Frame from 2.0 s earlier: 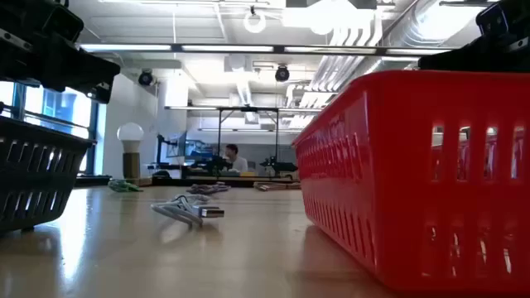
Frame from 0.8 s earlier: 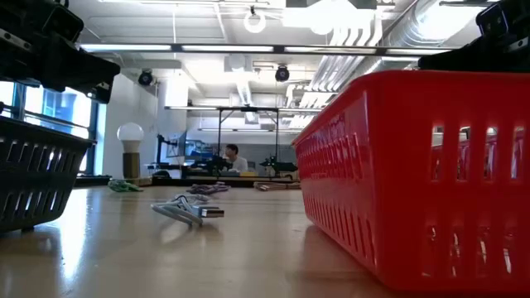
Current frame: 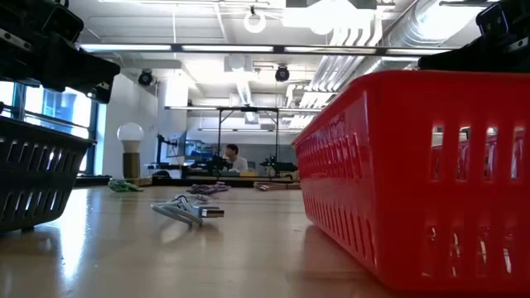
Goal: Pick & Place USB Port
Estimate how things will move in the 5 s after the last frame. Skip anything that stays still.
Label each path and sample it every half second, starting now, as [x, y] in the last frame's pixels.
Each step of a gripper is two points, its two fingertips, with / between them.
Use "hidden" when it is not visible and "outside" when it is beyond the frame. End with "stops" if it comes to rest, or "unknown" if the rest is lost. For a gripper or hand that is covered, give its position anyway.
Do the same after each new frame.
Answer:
robot's left gripper: [118, 70]/[118, 70] [120, 71]/[120, 71] [124, 72]/[124, 72] [133, 78]/[128, 72] [137, 80]/[129, 72] [137, 80]/[129, 72] [138, 81]/[131, 73] stops
robot's right gripper: [409, 85]/[409, 85] [409, 85]/[409, 85] [405, 72]/[405, 72] [391, 70]/[391, 71] [371, 86]/[370, 83] [358, 104]/[355, 105] [348, 150]/[342, 149] [354, 193]/[348, 188] [356, 211]/[349, 205] [353, 214]/[349, 211] [350, 209]/[350, 208]

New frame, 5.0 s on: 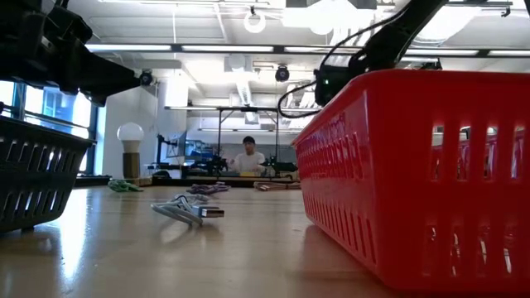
purple coiled USB cable: hidden [304, 101] [289, 78] [282, 64] [279, 57] [278, 55] [278, 53] [280, 52] [277, 56] [264, 77] [167, 87]
robot's left gripper: [140, 83]/[134, 75] [141, 50]/[134, 38] [147, 33]/[138, 20] [211, 38]/[207, 29] [266, 45]/[265, 34] [274, 42]/[273, 30] [275, 37]/[273, 25] [288, 47]/[286, 34] [292, 47]/[292, 45] [283, 71]/[283, 70] [190, 78]/[190, 77]
robot's right gripper: [349, 207]/[349, 206] [299, 124]/[299, 124] [276, 77]/[276, 77] [271, 59]/[271, 59] [269, 49]/[269, 49] [268, 45]/[267, 46] [267, 43]/[266, 44] [266, 42]/[266, 42] [266, 46]/[264, 48] [297, 48]/[295, 49] [316, 77]/[315, 76]

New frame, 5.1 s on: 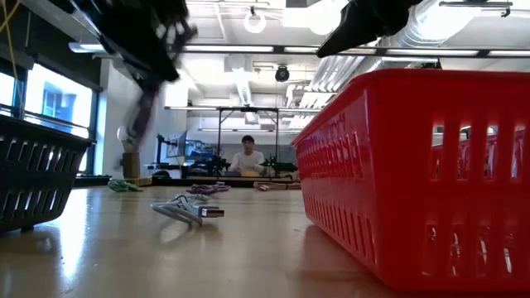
purple coiled USB cable: [152, 88] [18, 23] hidden hidden hidden [66, 122] stops
robot's left gripper: [180, 67]/[180, 65] outside outside outside outside [93, 70]/[106, 47] [108, 100]/[109, 100] [124, 124]/[112, 125] [122, 163]/[110, 164] [121, 174]/[113, 176] [123, 181]/[114, 183]
robot's right gripper: [313, 77]/[312, 77] [307, 67]/[305, 69] [311, 60]/[308, 64] [322, 46]/[317, 52] [324, 43]/[319, 49] [323, 44]/[318, 50] [319, 50]/[315, 54] [322, 55]/[316, 58] [326, 66]/[321, 68] [320, 70]/[315, 72] [319, 70]/[315, 73]

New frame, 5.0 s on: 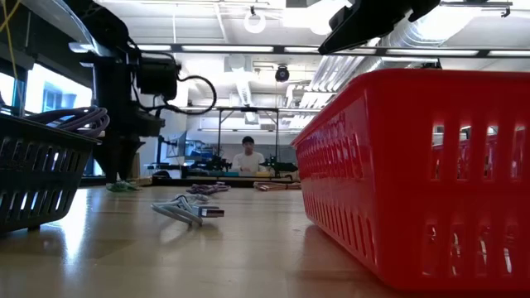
green coiled USB cable: [123, 186] [126, 187] [128, 186] [132, 167] [190, 89] [247, 10] [269, 17] [269, 17] [267, 17] [273, 18] [280, 24]
robot's left gripper: [123, 181]/[114, 183] [117, 199]/[107, 201] [118, 202]/[117, 202] [148, 165]/[148, 165] [208, 44]/[208, 44] outside outside outside outside outside outside
robot's right gripper: [319, 70]/[315, 73] [321, 72]/[316, 74] [322, 70]/[317, 73] [320, 68]/[315, 71] [309, 52]/[304, 55] [291, 20]/[287, 27] [270, 22]/[263, 34] [269, 10]/[261, 22] [251, 23]/[246, 30] [254, 21]/[251, 25] [257, 37]/[256, 37]

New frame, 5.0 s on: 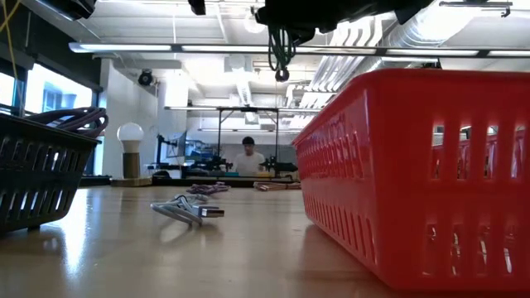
green coiled USB cable: [280, 24] [299, 26] [389, 26] hidden hidden hidden hidden hidden hidden hidden hidden
robot's left gripper: outside outside [241, 21]/[249, 17] [237, 45]/[245, 41] [246, 40]/[251, 29] [250, 33]/[252, 18] [249, 36]/[250, 21] [249, 37]/[250, 22] stops
robot's right gripper: [257, 37]/[256, 37] [281, 54]/[281, 54] [370, 65]/[370, 65] outside/[478, 0] outside outside outside outside outside outside outside

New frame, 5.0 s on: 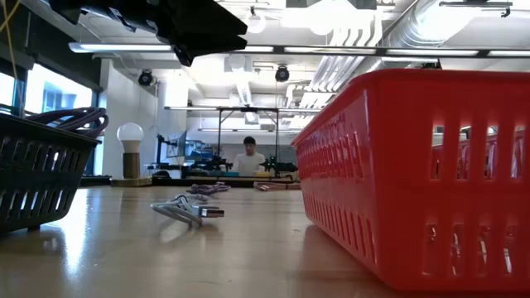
robot's left gripper: [248, 40]/[248, 25] [241, 57]/[242, 46] [231, 78]/[231, 71] [227, 85]/[228, 83] [214, 103]/[214, 104] [212, 106]/[211, 107] [204, 116]/[202, 116] [202, 118]/[200, 118] [202, 118]/[199, 118] [200, 119]/[198, 119] [173, 142]/[168, 144]
robot's right gripper: outside [411, 87]/[413, 86] [363, 93]/[367, 93] [296, 119]/[296, 120] [273, 162]/[271, 160] [263, 180]/[261, 179] [277, 187]/[275, 187] [278, 187]/[277, 188] [272, 187]/[272, 187] [276, 188]/[275, 188] [272, 188]/[270, 188]

